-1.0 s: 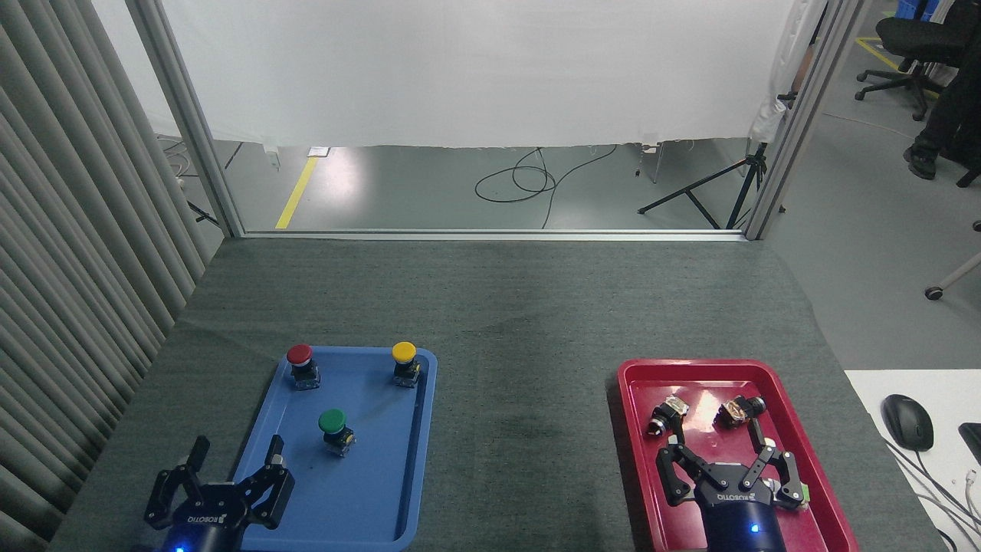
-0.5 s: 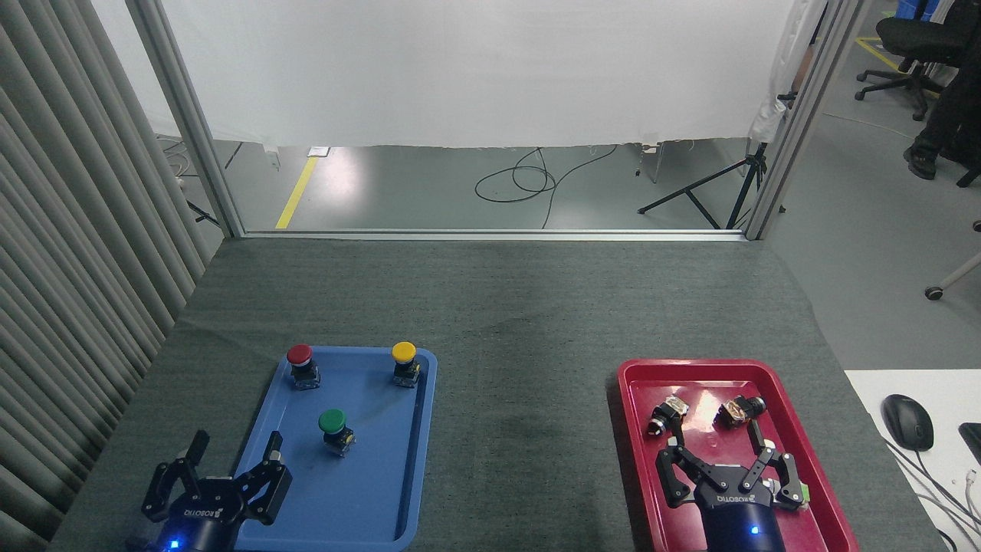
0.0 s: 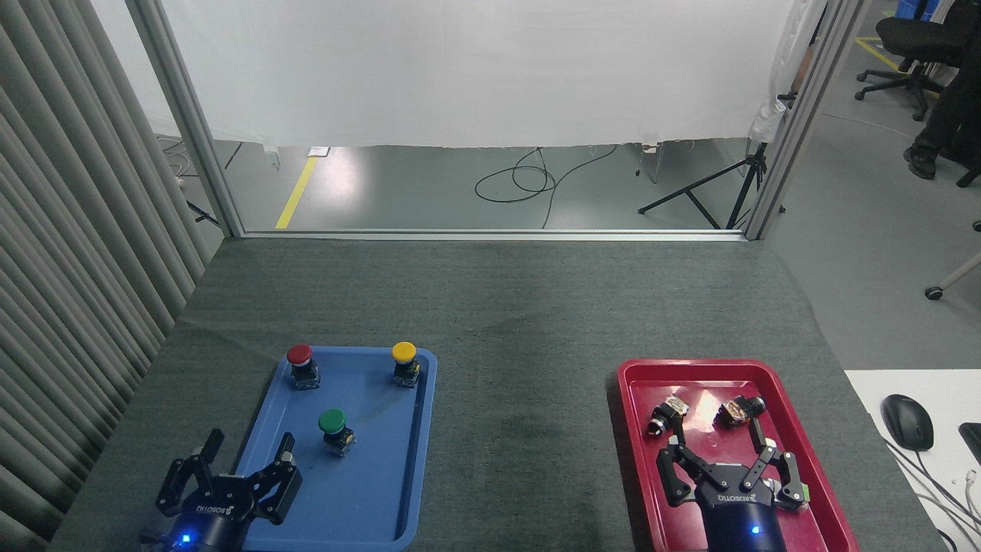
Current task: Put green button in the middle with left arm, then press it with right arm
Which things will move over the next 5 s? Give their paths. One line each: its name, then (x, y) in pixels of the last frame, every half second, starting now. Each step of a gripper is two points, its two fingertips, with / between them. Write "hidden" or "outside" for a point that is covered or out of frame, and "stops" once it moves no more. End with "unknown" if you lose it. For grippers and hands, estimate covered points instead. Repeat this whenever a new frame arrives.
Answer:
green push button: (336, 432) (336, 432) (336, 432) (336, 432) (336, 432) (336, 432) (391, 425) (526, 431) (521, 443) stops
robot's left gripper: (220, 425)/(285, 428) (229, 412)/(292, 413) (236, 405)/(297, 407) (284, 426)/(340, 437) (298, 427)/(351, 436) (334, 419)/(342, 421) (409, 385)/(409, 385) (528, 418)/(539, 425) (512, 409)/(562, 441) (274, 395)/(338, 403) (237, 416)/(299, 419)
robot's right gripper: (749, 420)/(678, 419) (749, 420)/(679, 419) (749, 420)/(678, 419) (749, 420)/(678, 420) (757, 421)/(686, 419) (758, 421)/(686, 419) (757, 420)/(686, 418) (755, 425)/(685, 424) (739, 422)/(687, 422) (640, 422)/(640, 422) (574, 410)/(574, 410)

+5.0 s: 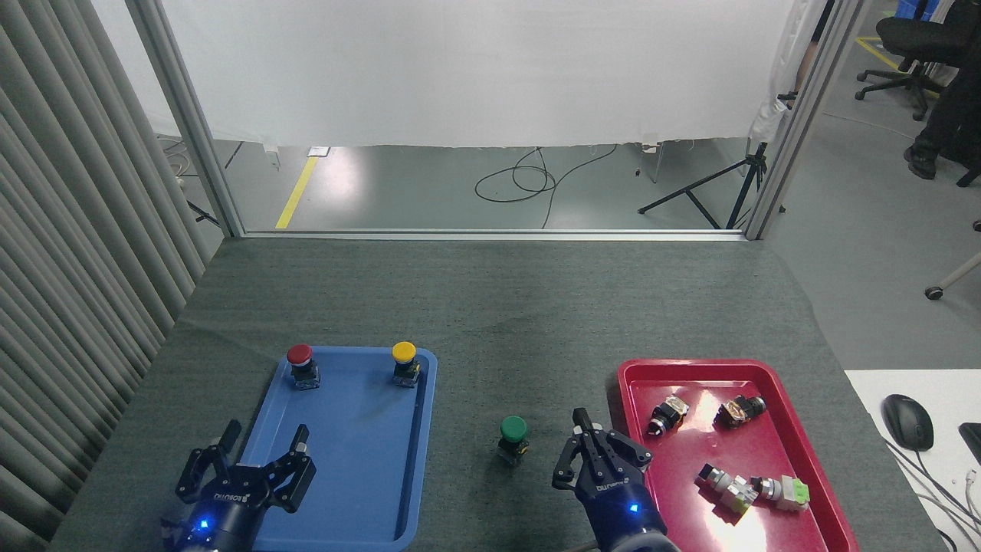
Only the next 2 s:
robot's left gripper: (237, 416)/(299, 419) (230, 408)/(292, 407) (232, 409)/(293, 407) (236, 406)/(297, 404) (231, 397)/(293, 395)
robot's right gripper: (575, 410)/(575, 410) (524, 410)/(524, 410) (511, 422)/(511, 422) (635, 387)/(573, 396) (742, 430)/(673, 430)

